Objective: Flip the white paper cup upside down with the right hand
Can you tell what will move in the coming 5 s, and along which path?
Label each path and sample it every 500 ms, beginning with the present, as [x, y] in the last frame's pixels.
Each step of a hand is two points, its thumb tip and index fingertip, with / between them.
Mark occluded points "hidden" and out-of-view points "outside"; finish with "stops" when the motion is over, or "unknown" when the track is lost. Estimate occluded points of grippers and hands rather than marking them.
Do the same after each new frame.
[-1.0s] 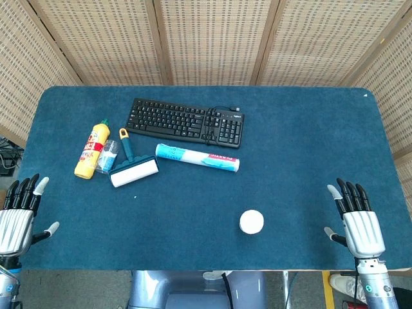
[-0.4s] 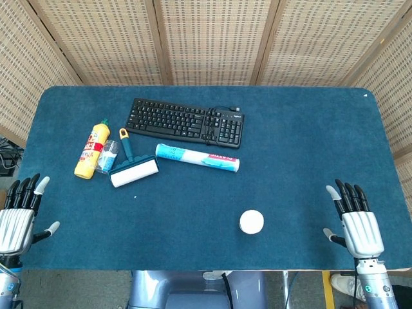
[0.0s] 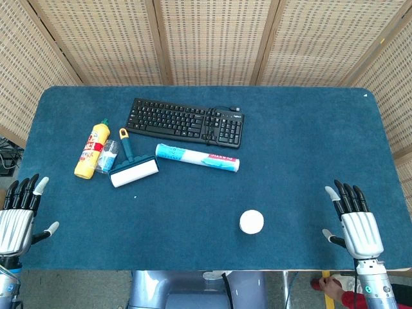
white paper cup: [252, 222] [252, 222] [252, 222] [252, 222] [252, 222] [249, 221] [242, 210] [231, 194] [240, 192] [245, 199] [245, 209]
right robot hand: [323, 230]/[326, 187] [297, 237]/[293, 203] [271, 243]/[261, 208] [259, 239]/[248, 205] [256, 239]/[246, 209] [253, 234]/[245, 208] [244, 222]/[239, 198] [230, 205]/[229, 182] [242, 202]/[241, 180] [250, 209]/[247, 176] [237, 221]/[234, 192]

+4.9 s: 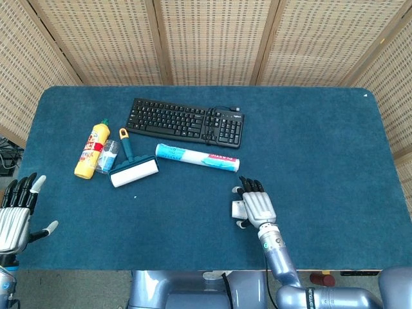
white paper cup: [245, 209] [246, 209] [246, 210] [246, 209] hidden [247, 206] [243, 204] [234, 198] [232, 194] [237, 194] [245, 196]
right robot hand: [237, 222]/[233, 191] [238, 219]/[236, 194] [235, 222]/[234, 198] [235, 221]/[233, 198] [235, 220]/[233, 195] [236, 217]/[235, 192] [235, 214]/[234, 192] [229, 207]/[229, 184] [228, 201]/[228, 178] [234, 201]/[234, 179] [243, 203]/[248, 175]

